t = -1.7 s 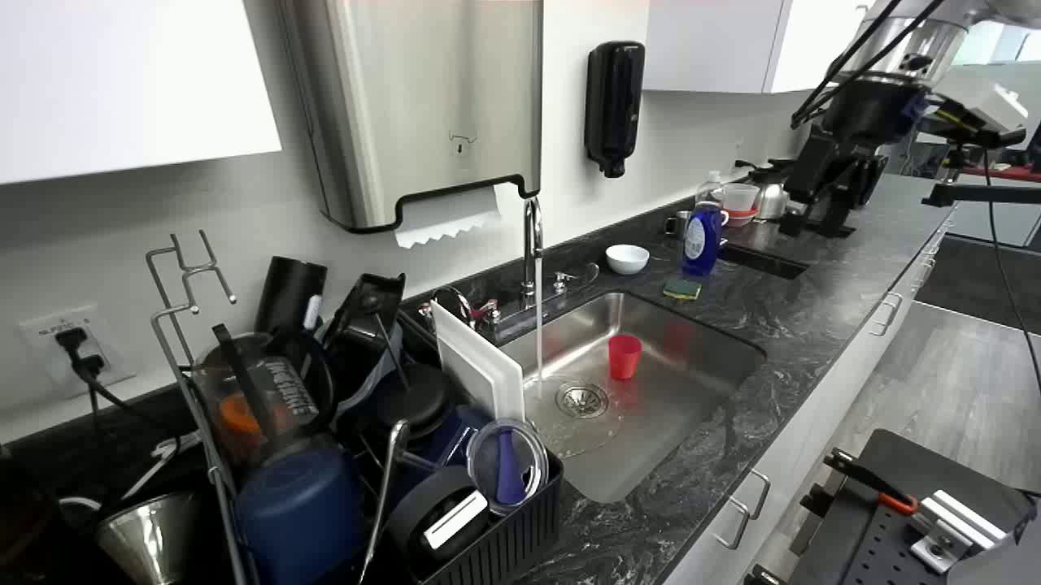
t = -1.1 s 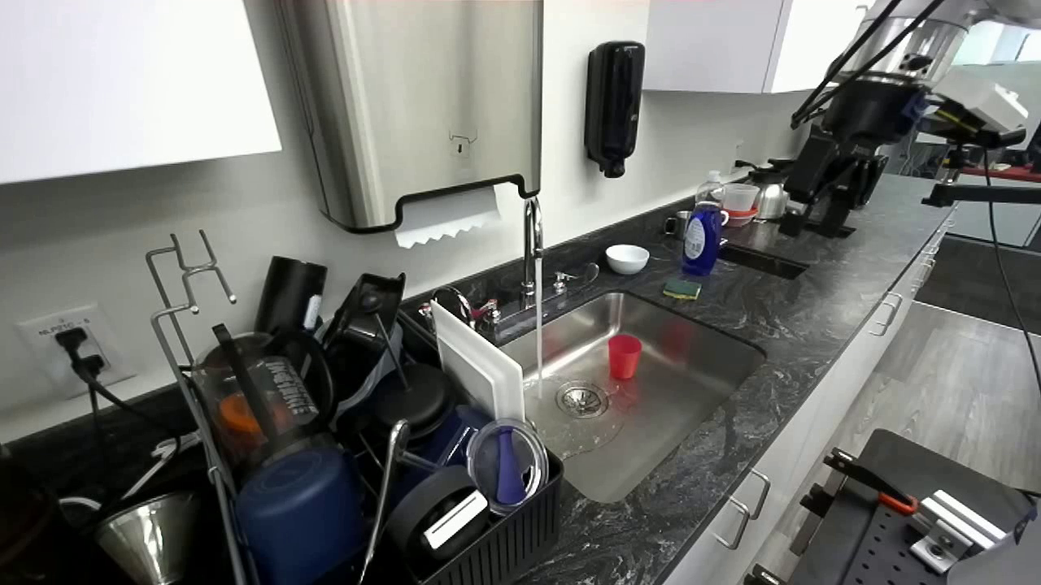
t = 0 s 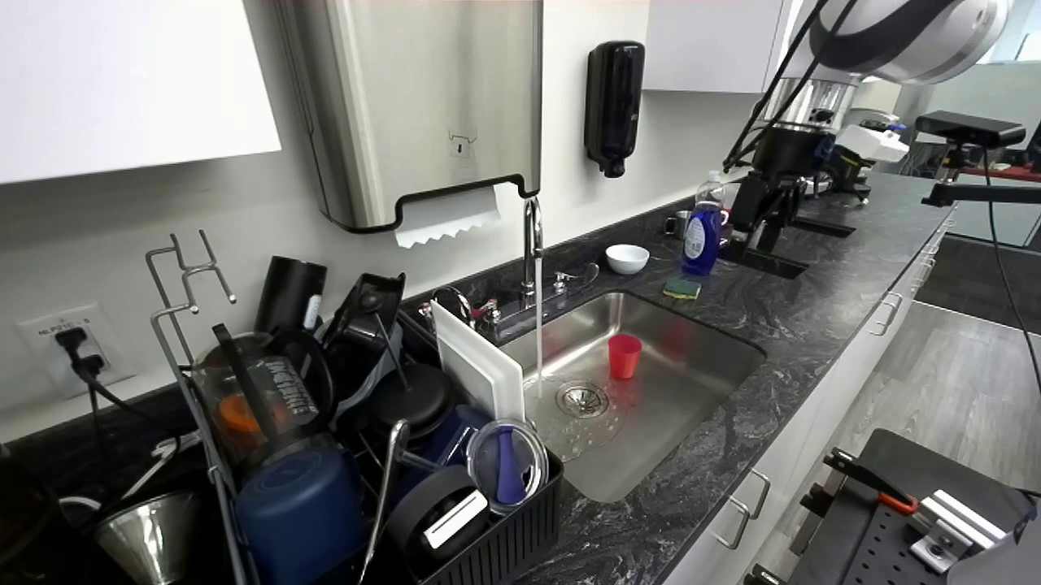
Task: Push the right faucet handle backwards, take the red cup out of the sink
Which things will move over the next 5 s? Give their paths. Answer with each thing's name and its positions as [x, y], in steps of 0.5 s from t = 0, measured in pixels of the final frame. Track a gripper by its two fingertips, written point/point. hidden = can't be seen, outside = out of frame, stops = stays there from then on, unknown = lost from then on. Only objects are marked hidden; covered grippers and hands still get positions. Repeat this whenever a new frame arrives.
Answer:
gripper: [763, 250]/[737, 257] [727, 247]/[709, 253] [697, 246]/[686, 253] [682, 240]/[672, 248] [683, 241]/[672, 248] [683, 243]/[672, 251] [658, 252]/[654, 261] [641, 261]/[641, 269] [623, 263]/[625, 269] [609, 269]/[611, 274] [598, 273]/[601, 278]

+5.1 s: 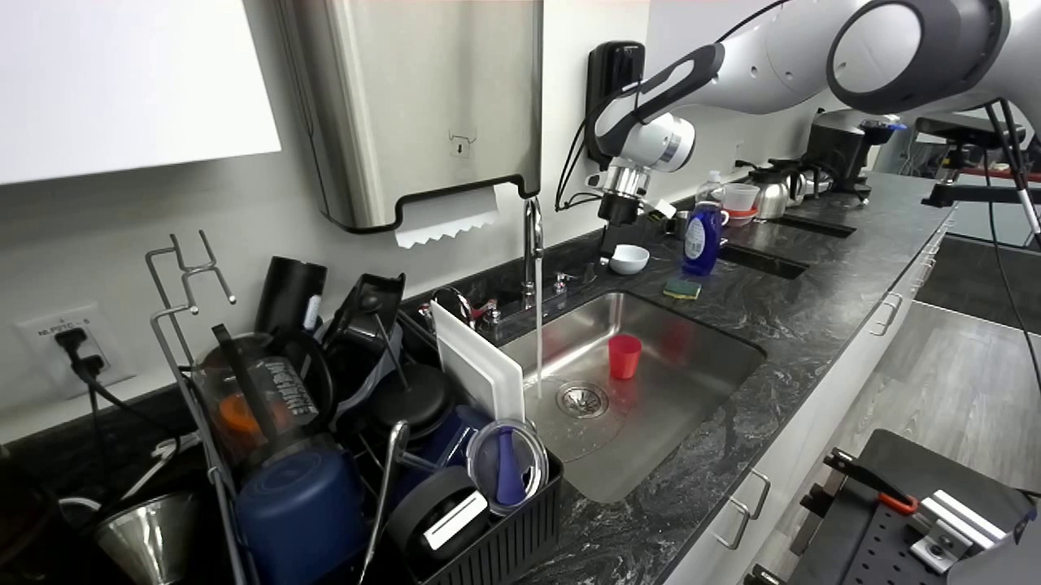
gripper: [597, 272]/[600, 277] [594, 270]/[595, 277] [592, 270]/[594, 279] [593, 270]/[595, 283] [595, 269]/[597, 283] [595, 267]/[596, 283] [595, 266]/[595, 283] [594, 265]/[595, 282] [595, 261]/[593, 279] [607, 243]/[601, 260] [628, 245]/[618, 262]

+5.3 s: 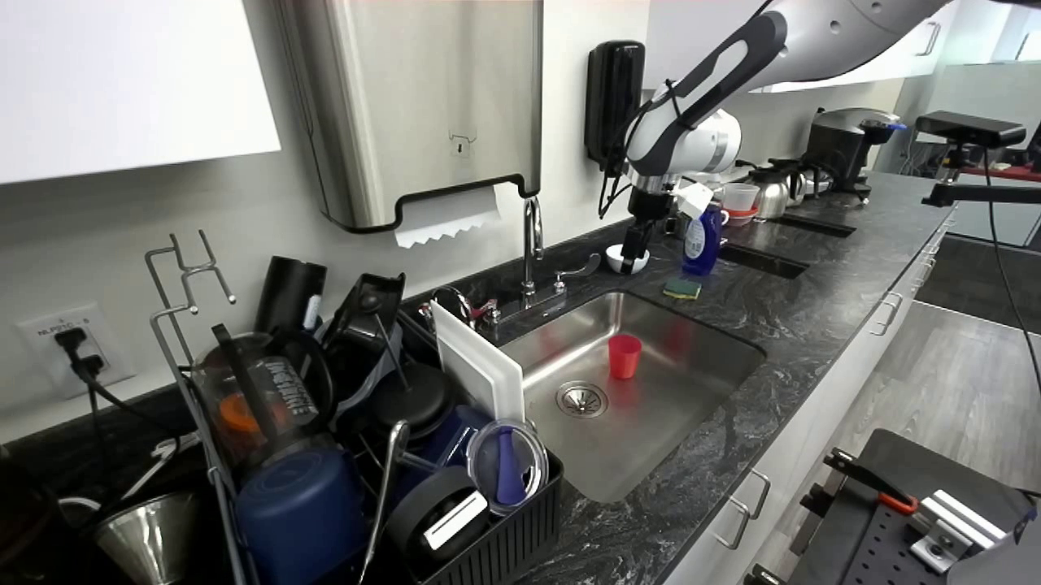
gripper: [637, 257]/[626, 273] [640, 275]/[629, 291] [633, 282]/[623, 299] [633, 283]/[623, 299] [633, 301]/[623, 317] [629, 316]/[620, 332] [625, 331]/[616, 347] [625, 340]/[616, 357] [624, 344]/[619, 363] stops

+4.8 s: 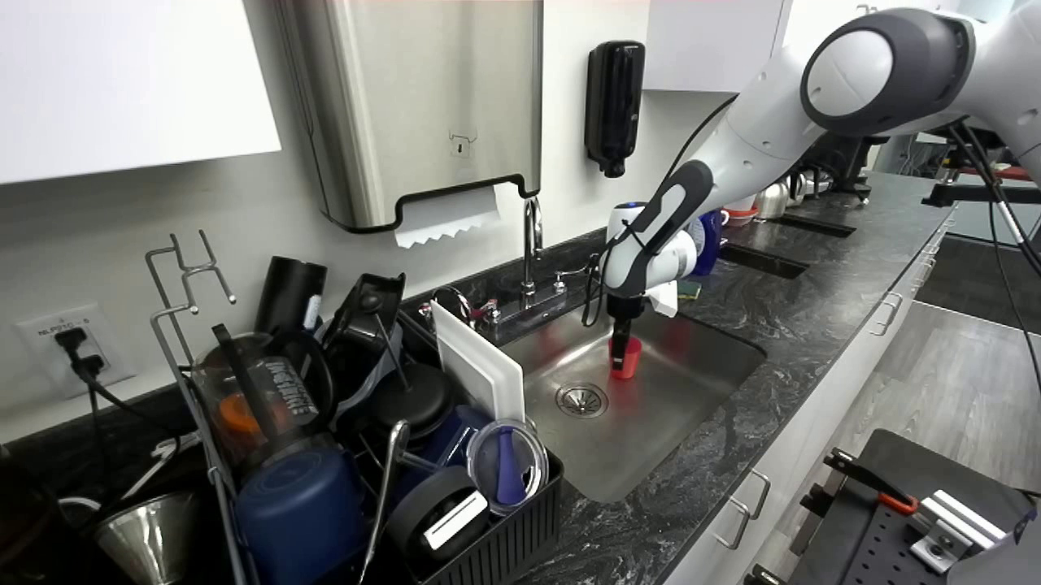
red plastic cup: [625, 356] [625, 356] [625, 356] [625, 357] [624, 353] [620, 339] [624, 325] [632, 311] [648, 298] [668, 289] [689, 287]
gripper: [621, 346]/[618, 368] [622, 347]/[619, 369] [622, 350]/[619, 371] [621, 358]/[620, 368] [621, 357]/[621, 359] [618, 338]/[617, 339] [621, 324]/[620, 325] [627, 310]/[627, 311] [642, 294]/[642, 295] [661, 284]/[661, 285] [681, 282]/[680, 282]

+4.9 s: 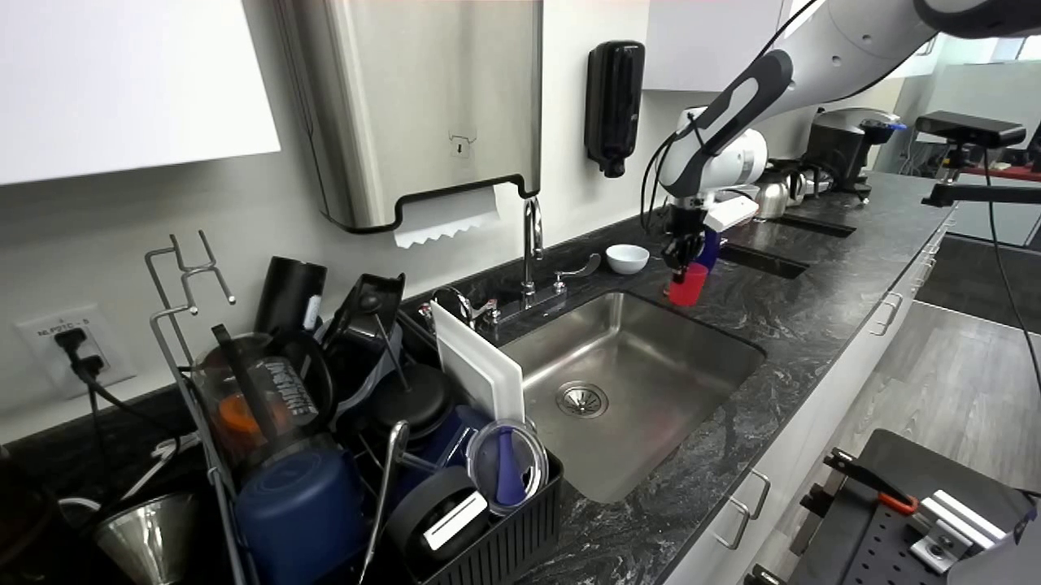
red plastic cup: [686, 286] [709, 294] [726, 290] [742, 286] stops
gripper: [680, 281]/[678, 282] [699, 288]/[698, 289] [725, 289]/[724, 289] [736, 283]/[734, 283] [746, 276]/[745, 277] [742, 285]/[741, 285] [739, 284]/[737, 285] [743, 283]/[728, 286] [748, 265]/[718, 272] [739, 250]/[710, 257] [710, 241]/[683, 250]

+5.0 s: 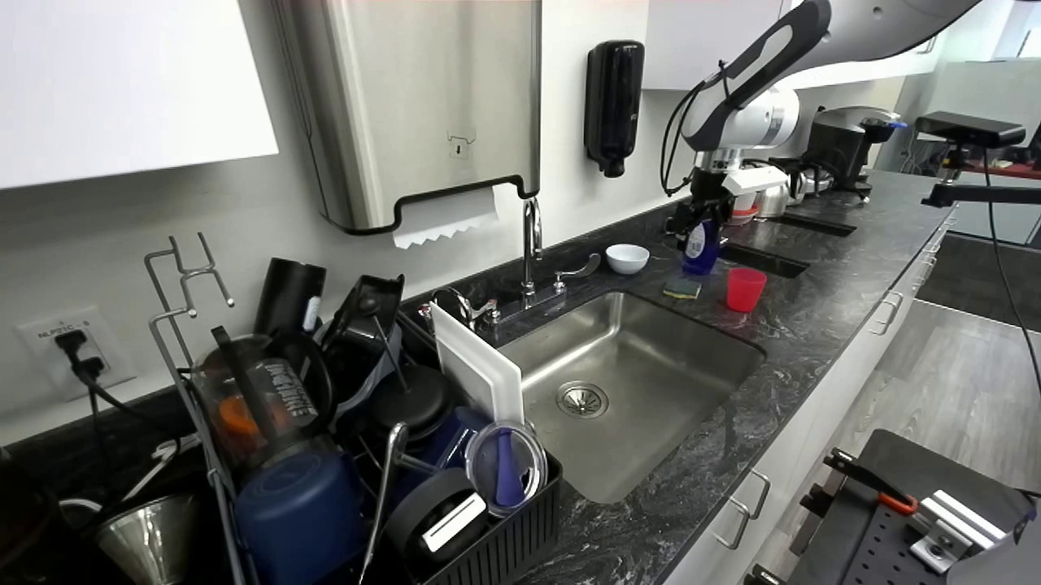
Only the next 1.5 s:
gripper: [710, 241]/[683, 250] [689, 250]/[665, 262] [678, 263]/[658, 277] [688, 278]/[669, 293]

